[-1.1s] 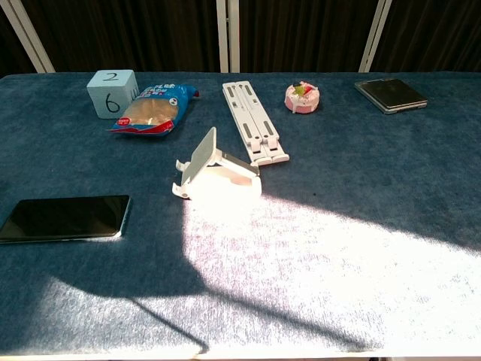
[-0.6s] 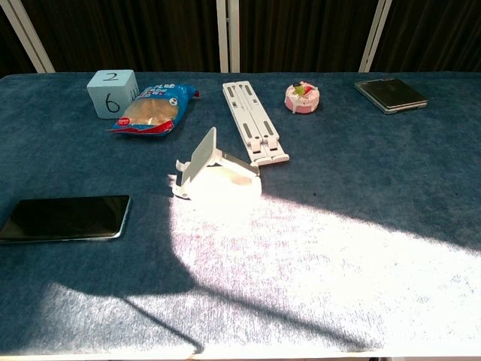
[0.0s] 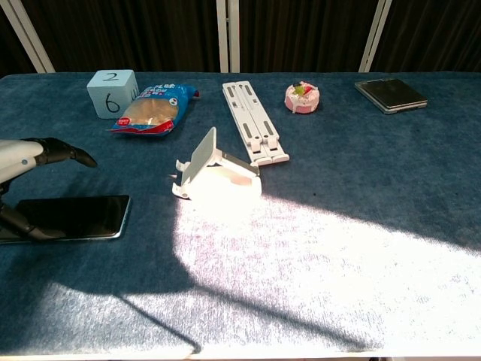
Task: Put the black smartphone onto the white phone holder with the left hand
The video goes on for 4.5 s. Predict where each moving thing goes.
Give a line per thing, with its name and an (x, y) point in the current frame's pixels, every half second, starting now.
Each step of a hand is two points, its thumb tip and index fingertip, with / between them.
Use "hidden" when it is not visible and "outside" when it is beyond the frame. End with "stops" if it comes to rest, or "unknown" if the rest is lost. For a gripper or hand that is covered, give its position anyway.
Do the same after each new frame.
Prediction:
black smartphone: (66, 219) (67, 218) (70, 216) (78, 204) (105, 161) (155, 120) (204, 118) (206, 127) (207, 135) (209, 139)
left robot hand: (65, 235)/(96, 165) (75, 242)/(102, 180) (79, 242)/(99, 188) (86, 228)/(103, 180) (114, 184)/(126, 137) (168, 136)/(173, 94) (220, 126)/(213, 87) (223, 136)/(215, 96) (222, 149)/(214, 108) (218, 159)/(204, 90)

